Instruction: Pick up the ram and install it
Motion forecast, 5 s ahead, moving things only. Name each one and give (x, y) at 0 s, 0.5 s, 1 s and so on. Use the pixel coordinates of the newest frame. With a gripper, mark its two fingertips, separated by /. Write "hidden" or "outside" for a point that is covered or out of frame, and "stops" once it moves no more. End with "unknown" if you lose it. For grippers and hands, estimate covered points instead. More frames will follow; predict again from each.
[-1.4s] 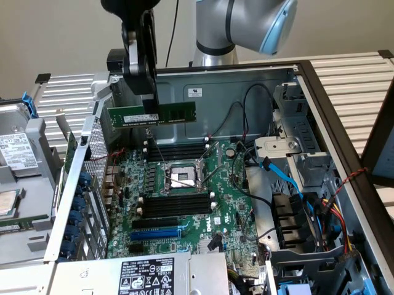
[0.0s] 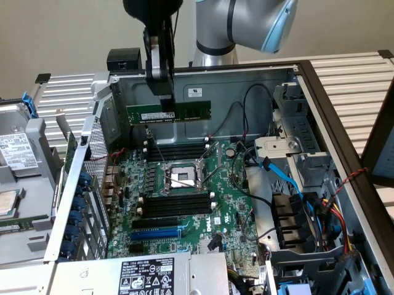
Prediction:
green RAM stick: (169, 112) (172, 117) (174, 121) (176, 126) (178, 130) (178, 135) (177, 141) (178, 147) (178, 152) (178, 155) (178, 156)
black robot gripper: (168, 112)/(169, 109) (170, 117)/(172, 114) (173, 121)/(174, 119) (175, 126)/(176, 123) (177, 130)/(177, 127) (177, 135)/(177, 132) (177, 141)/(177, 138) (176, 147)/(177, 144) (177, 152)/(177, 149) (177, 155)/(177, 151) (177, 156)/(177, 153)

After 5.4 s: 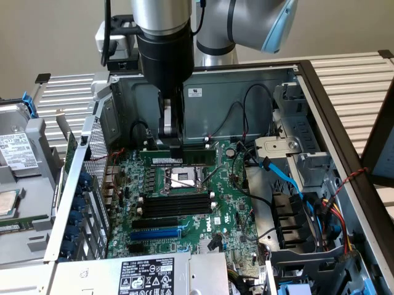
green RAM stick: (178, 158) (178, 161) (179, 165) (179, 169) (178, 172) (178, 175) (178, 175) (178, 175) (178, 175) (178, 176) (177, 180)
black robot gripper: (177, 159)/(177, 155) (177, 162)/(177, 159) (177, 165)/(178, 162) (177, 170)/(178, 167) (177, 172)/(178, 169) (177, 175)/(177, 172) (177, 176)/(177, 173) (177, 176)/(177, 173) (177, 176)/(177, 173) (177, 176)/(177, 173) (176, 180)/(177, 177)

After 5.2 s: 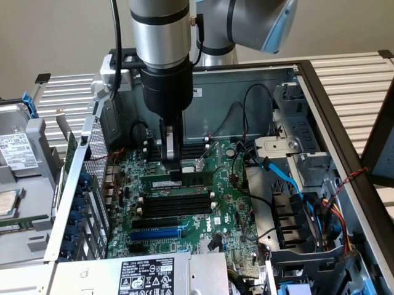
green RAM stick: (177, 181) (176, 184) (175, 188) (175, 191) (175, 194) (175, 194) (175, 194) (175, 194) (176, 197) stops
black robot gripper: (176, 181)/(177, 178) (175, 184)/(176, 181) (174, 188)/(175, 185) (173, 192)/(174, 189) (173, 194)/(174, 191) (173, 194)/(174, 191) (173, 194)/(174, 191) (173, 194)/(174, 191) (175, 197)/(176, 193) stops

